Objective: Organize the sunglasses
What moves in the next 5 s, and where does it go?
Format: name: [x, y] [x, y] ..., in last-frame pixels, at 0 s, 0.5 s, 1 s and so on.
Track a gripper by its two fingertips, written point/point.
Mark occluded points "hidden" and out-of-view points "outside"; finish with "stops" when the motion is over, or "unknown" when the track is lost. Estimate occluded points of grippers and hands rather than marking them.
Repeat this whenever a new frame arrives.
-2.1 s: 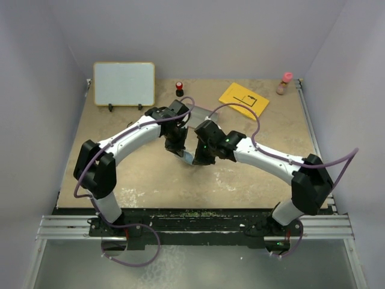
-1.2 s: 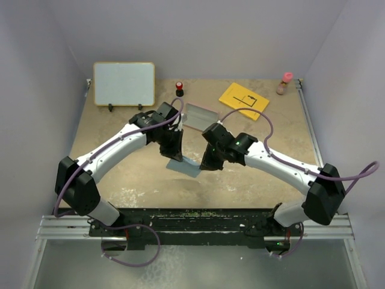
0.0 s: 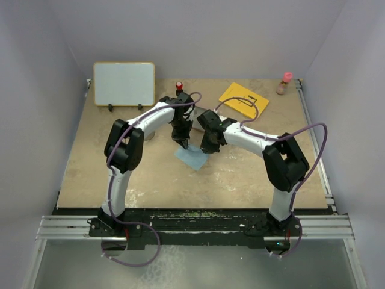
robot's left gripper: [187, 148]/[187, 148] [184, 146]/[185, 146] [183, 153]/[183, 153] [182, 153]/[182, 153] [180, 154]/[180, 154] [180, 156]/[180, 156] [178, 161]/[178, 161] [179, 156]/[179, 156] stops
robot's right gripper: [205, 152]/[205, 152] [200, 156]/[200, 156] [200, 158]/[200, 158] [200, 157]/[200, 157] [198, 162]/[198, 162] [199, 164]/[199, 164] [197, 167]/[197, 167] stops

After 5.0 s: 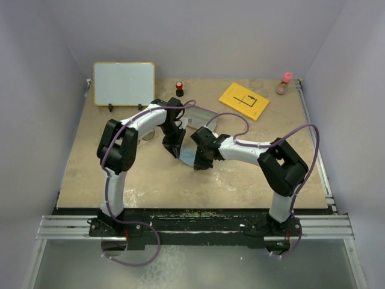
light blue cleaning cloth: [189, 157] [188, 158] [189, 158] [189, 158] [189, 158] [188, 157] [188, 157] [188, 157] [188, 158] [188, 157] [188, 146]
robot's left gripper: [178, 157]/[179, 157] [176, 160]/[177, 160] [175, 143]/[179, 144] [173, 144]/[178, 146] [173, 144]/[178, 146] [173, 144]/[178, 145] [173, 144]/[178, 145] [177, 147]/[182, 148] [178, 147]/[182, 149] [180, 148]/[180, 148] [182, 135]/[182, 135]
robot's right gripper: [195, 168]/[197, 169] [195, 170]/[197, 170] [192, 161]/[201, 163] [199, 160]/[209, 163] [199, 158]/[207, 161] [201, 158]/[202, 159] [202, 159]/[202, 159] [202, 159]/[202, 159] [202, 159]/[202, 159] [202, 158]/[202, 158] [200, 146]/[200, 146]

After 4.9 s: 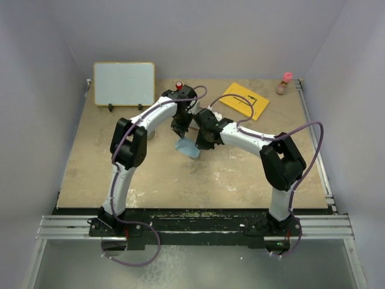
light blue cleaning cloth: [188, 148] [189, 141] [189, 140] [189, 140] [189, 140] [188, 141] [190, 137] [195, 130] [199, 127] [200, 124] [200, 123]
robot's left gripper: [183, 137]/[183, 137] [182, 130]/[182, 130] [183, 130]/[184, 130] [182, 129]/[182, 129] [183, 131]/[183, 131] [183, 132]/[183, 132] [185, 128]/[185, 128] [192, 118]/[192, 118] stops
robot's right gripper: [200, 147]/[200, 147] [205, 140]/[205, 140] [202, 142]/[210, 145] [199, 141]/[207, 144] [198, 139]/[203, 141] [199, 140]/[199, 140] [202, 138]/[202, 138] [205, 131]/[205, 131] [211, 125]/[211, 125] [211, 118]/[211, 118] [212, 122]/[212, 122]

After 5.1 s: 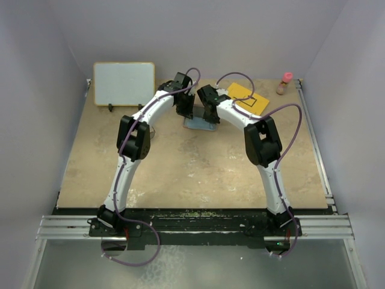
light blue cleaning cloth: [200, 123] [200, 123] [200, 122] [200, 122] [200, 122] [192, 123] [191, 123] [190, 122] [190, 122] [191, 122] [199, 123]
open pink glasses case: [200, 118] [200, 118] [200, 118] [200, 118] [200, 118] [194, 118] [192, 118] [191, 118] [191, 117] [192, 117] [199, 119]
robot's left gripper: [192, 118]/[192, 118] [192, 116]/[192, 116] [191, 115]/[191, 116] [191, 116]/[191, 116] [190, 116]/[192, 116] [180, 116]/[195, 119] [174, 113]/[190, 116] [163, 108]/[179, 109] [172, 115]/[186, 113] [175, 116]/[188, 113] [182, 126]/[195, 122]
robot's right gripper: [212, 122]/[212, 122] [213, 119]/[213, 119] [212, 119]/[216, 121] [212, 112]/[218, 114] [214, 114]/[219, 116] [218, 119]/[222, 121] [220, 121]/[225, 123] [222, 123]/[227, 125] stops

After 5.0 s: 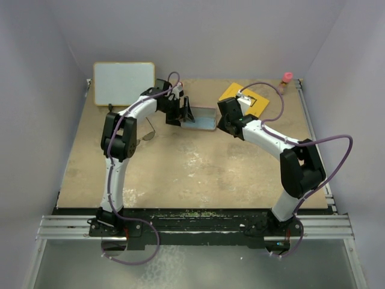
robot's left gripper: [182, 125]/[194, 122] [183, 130]/[196, 128] [166, 116]/[181, 116] [108, 100]/[127, 99] [111, 120]/[129, 119] [108, 126]/[126, 123] [113, 130]/[129, 126] [123, 131]/[137, 126] [133, 140]/[147, 134] [139, 138]/[153, 132] [141, 138]/[154, 131]
robot's right gripper: [222, 124]/[226, 126] [223, 125]/[228, 127] [210, 131]/[215, 133] [170, 128]/[176, 128] [150, 125]/[158, 126] [142, 132]/[151, 134] [139, 136]/[148, 138] [141, 141]/[149, 143] [141, 142]/[150, 145] [139, 138]/[148, 141] [139, 139]/[148, 142]

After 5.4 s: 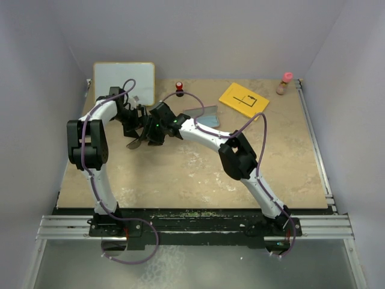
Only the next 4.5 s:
robot's right gripper: [140, 140]/[149, 143] [141, 139]/[149, 143] [142, 139]/[149, 143] [142, 137]/[149, 142] [140, 132]/[146, 137] [139, 133]/[145, 138] [139, 136]/[144, 140] [148, 140]/[153, 144] stops

